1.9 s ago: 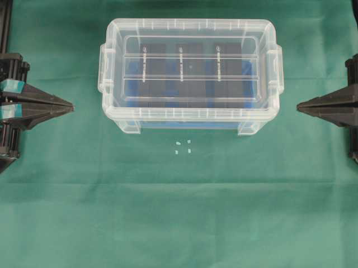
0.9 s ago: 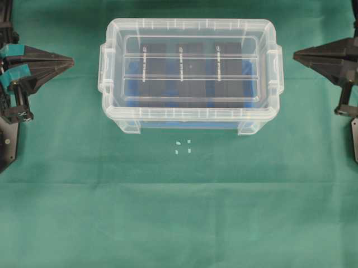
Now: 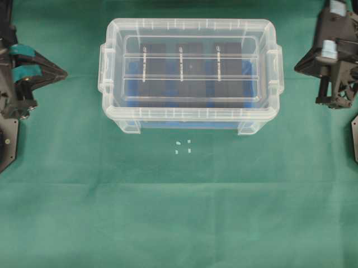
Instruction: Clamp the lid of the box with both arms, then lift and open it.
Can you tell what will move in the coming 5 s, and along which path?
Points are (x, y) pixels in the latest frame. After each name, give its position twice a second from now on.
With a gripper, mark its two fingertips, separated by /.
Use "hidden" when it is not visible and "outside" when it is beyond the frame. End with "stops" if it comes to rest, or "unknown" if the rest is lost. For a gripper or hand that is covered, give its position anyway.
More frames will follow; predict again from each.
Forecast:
robot's left gripper: (63, 74)/(64, 75) (67, 76)/(67, 77) (70, 77)/(71, 78) (80, 79)/(81, 80) (78, 82)/(78, 82) (74, 84)/(74, 84) (88, 80)/(88, 80) (102, 77)/(102, 77) stops
robot's right gripper: (299, 66)/(300, 64) (306, 71)/(306, 69) (305, 72)/(306, 70) (297, 73)/(297, 71) (297, 73)/(297, 71) (298, 72)/(299, 70) (292, 72)/(292, 71) (284, 69)/(284, 68) (278, 68)/(279, 66) stops

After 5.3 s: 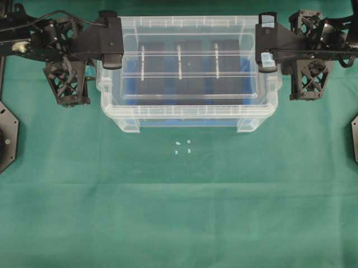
clear plastic lid: (189, 65) (188, 63) (188, 61) (188, 59) (189, 70) (189, 103) (189, 136) (188, 158) (187, 171) (186, 174) (187, 179)
robot's left gripper: (98, 76)/(98, 76) (96, 75)/(96, 75) (94, 74)/(94, 74) (91, 69)/(91, 70) (90, 73)/(90, 74) (89, 102)/(89, 103) (87, 144)/(87, 145) (87, 163)/(87, 164) (88, 170)/(88, 171) (88, 175)/(88, 175) (92, 180)/(92, 181)
robot's right gripper: (276, 66)/(276, 64) (277, 64)/(278, 62) (278, 62)/(278, 60) (282, 55)/(282, 53) (282, 60)/(283, 58) (282, 86)/(282, 84) (281, 123)/(281, 121) (282, 160)/(282, 157) (282, 167)/(282, 164) (281, 168)/(281, 166) (277, 173)/(277, 171)

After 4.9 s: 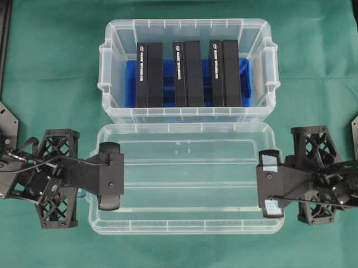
clear plastic lid: (186, 178) (188, 183) (186, 190) (186, 189) stops
robot's left gripper: (91, 180)/(91, 180) (100, 185)/(100, 185) (105, 189)/(106, 190) (105, 189)/(105, 190) (100, 186)/(100, 187) (90, 184)/(90, 185) (90, 185)/(90, 186) (96, 189)/(96, 189) (93, 188)/(93, 189) (96, 180)/(96, 180) (97, 165)/(97, 166)
robot's right gripper: (278, 172)/(278, 170) (273, 179)/(273, 177) (265, 189)/(265, 188) (264, 189)/(264, 187) (270, 188)/(270, 187) (277, 189)/(277, 187) (278, 189)/(278, 187) (280, 185)/(280, 183) (286, 177)/(286, 175) (285, 172)/(285, 170) (283, 155)/(283, 153)

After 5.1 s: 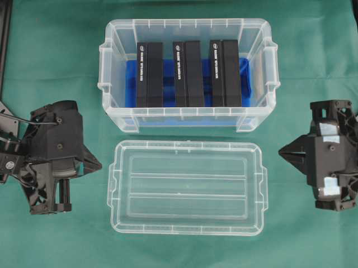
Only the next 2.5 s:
robot's left gripper: (98, 166)/(98, 167) (101, 160)/(101, 161) (111, 116)/(111, 117) (106, 67)/(106, 68) (96, 55)/(96, 56) (95, 56)/(95, 57)
robot's right gripper: (282, 154)/(283, 152) (278, 149)/(279, 146) (270, 99)/(270, 97) (278, 54)/(279, 52) (283, 40)/(284, 38) (282, 43)/(283, 41)

